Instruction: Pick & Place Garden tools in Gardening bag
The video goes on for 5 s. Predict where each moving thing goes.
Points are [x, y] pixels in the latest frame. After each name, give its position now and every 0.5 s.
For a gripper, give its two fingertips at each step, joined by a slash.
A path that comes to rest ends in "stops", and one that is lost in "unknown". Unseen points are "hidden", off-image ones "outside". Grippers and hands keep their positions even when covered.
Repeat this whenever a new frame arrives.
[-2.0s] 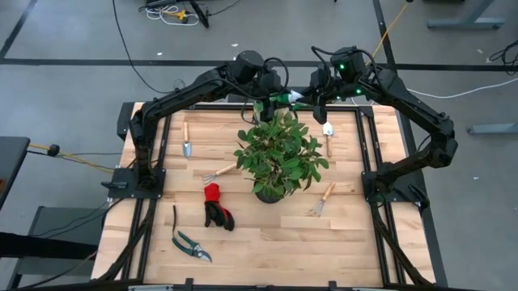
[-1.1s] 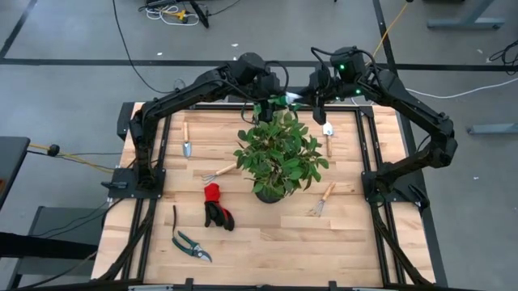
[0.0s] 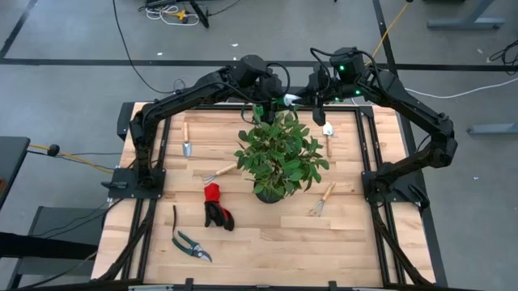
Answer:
green spray bottle with white nozzle: [273, 105] [273, 105] [266, 96] [259, 87] [253, 84] [246, 81] [240, 78] [240, 74] [238, 82] [231, 90] [238, 91]
robot's left gripper: [287, 99]/[288, 109] [287, 99]/[288, 108] [286, 100]/[286, 109] [270, 79]/[272, 88] [253, 60]/[256, 67] [251, 64]/[254, 71] [250, 68]/[252, 74] [250, 63]/[253, 70] [249, 75]/[251, 81] [243, 82]/[245, 89] [239, 87]/[241, 94]
robot's right gripper: [293, 102]/[293, 99] [293, 102]/[293, 99] [295, 103]/[295, 92] [303, 92]/[306, 78] [304, 90]/[306, 78] [300, 95]/[302, 86] [302, 93]/[304, 84] [303, 92]/[304, 87] [305, 89]/[305, 89] [305, 91]/[305, 90] [303, 95]/[303, 94]

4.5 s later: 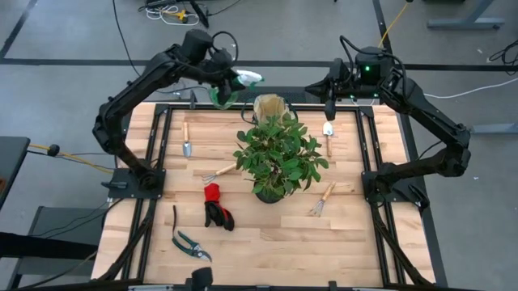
green spray bottle with white nozzle: [231, 90] [238, 91] [245, 92] [252, 91] [259, 91] [265, 90] [271, 95] [275, 99] stops
robot's left gripper: [243, 82]/[245, 89] [239, 87]/[241, 94] [251, 82]/[253, 89] [260, 80]/[263, 86] [262, 74]/[265, 81] [268, 77]/[271, 84] [273, 83]/[276, 89] stops

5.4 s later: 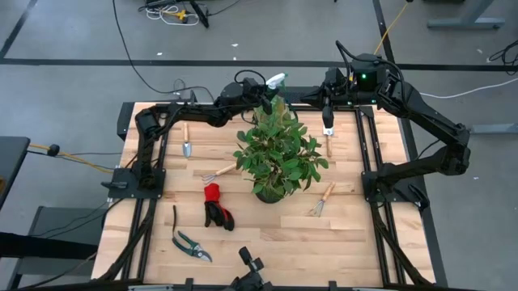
green spray bottle with white nozzle: [274, 98] [275, 107] [275, 115] stops
robot's left gripper: [274, 85]/[279, 90] [275, 86]/[280, 91] [279, 88]/[283, 94] [272, 80]/[276, 87] [261, 74]/[266, 82] [251, 76]/[254, 83] [237, 77]/[240, 83] [234, 81]/[236, 87] [236, 87]/[237, 91] [237, 89]/[237, 89] [232, 89]/[232, 89]
robot's right gripper: [301, 100]/[301, 99] [301, 100]/[301, 99] [301, 100]/[301, 99] [301, 100]/[301, 99] [301, 100]/[301, 99] [301, 100]/[301, 99] [306, 108]/[306, 108] [317, 122]/[317, 122] [324, 139]/[324, 139] [323, 144]/[323, 144] [323, 142]/[326, 139]

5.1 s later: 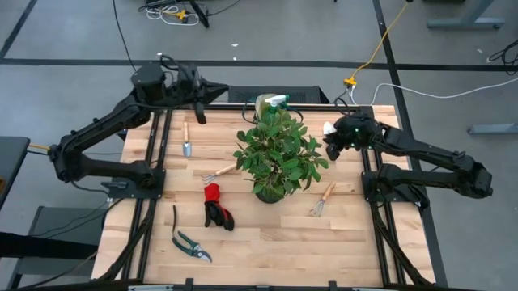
wide trowel with wooden handle: [329, 137] [329, 137] [329, 137] [329, 137] [329, 137] [329, 137] [327, 137] [325, 134] [325, 127] [321, 110] [320, 87]
robot's right gripper: [323, 140]/[326, 136] [321, 132]/[328, 126] [322, 136]/[331, 131] [325, 138]/[335, 135] [327, 142]/[337, 139] [324, 142]/[334, 140] [324, 145]/[331, 144] [326, 144]/[329, 144] [325, 136]/[327, 136] [320, 116]/[322, 116] [318, 94]/[320, 94]

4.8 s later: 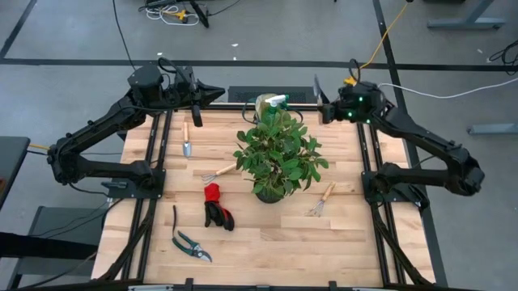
wide trowel with wooden handle: [319, 99] [321, 70] [306, 70] [291, 70] [278, 70] [277, 74] [275, 77] [270, 81] [262, 85] stops
robot's left gripper: [225, 90]/[225, 91] [225, 90]/[225, 90] [225, 87]/[225, 88] [227, 88]/[227, 89] [236, 89]/[236, 96] [245, 95]/[245, 108] [254, 99]/[251, 107] [265, 94]/[264, 101] [270, 98]/[268, 105] [272, 101]/[271, 107] [273, 103]/[271, 107]
robot's right gripper: [317, 107]/[319, 106] [319, 77]/[320, 76] [303, 71]/[304, 70] [284, 71]/[285, 71] [277, 72]/[277, 72] [276, 72]/[276, 73] [274, 80]/[274, 82] [271, 84]/[272, 85] [262, 91]/[263, 92] stops

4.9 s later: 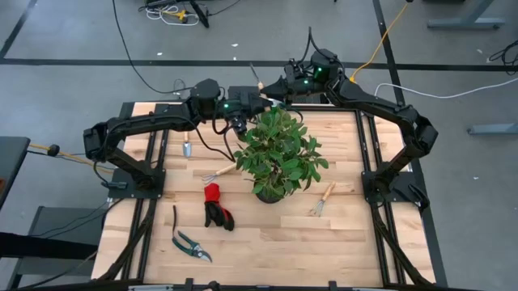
wide trowel with wooden handle: [261, 87] [259, 89] [258, 91] [258, 91] [258, 90] [258, 90] [258, 90] [253, 85] [248, 81] [245, 82] [244, 85]
robot's left gripper: [273, 103]/[271, 107] [273, 104]/[272, 108] [273, 105]/[273, 107] [273, 104]/[272, 106] [273, 103]/[272, 105] [273, 103]/[272, 105] [273, 104]/[272, 106] [269, 94]/[269, 97] [263, 84]/[263, 88] stops
robot's right gripper: [261, 92]/[261, 93] [259, 96]/[259, 97] [259, 96]/[259, 97] [259, 96]/[259, 98] [259, 94]/[259, 96] [258, 91]/[259, 97] [264, 86]/[264, 91] [275, 75]/[274, 80] [280, 73]/[279, 74] [281, 75]/[280, 74] [292, 74]/[292, 74]

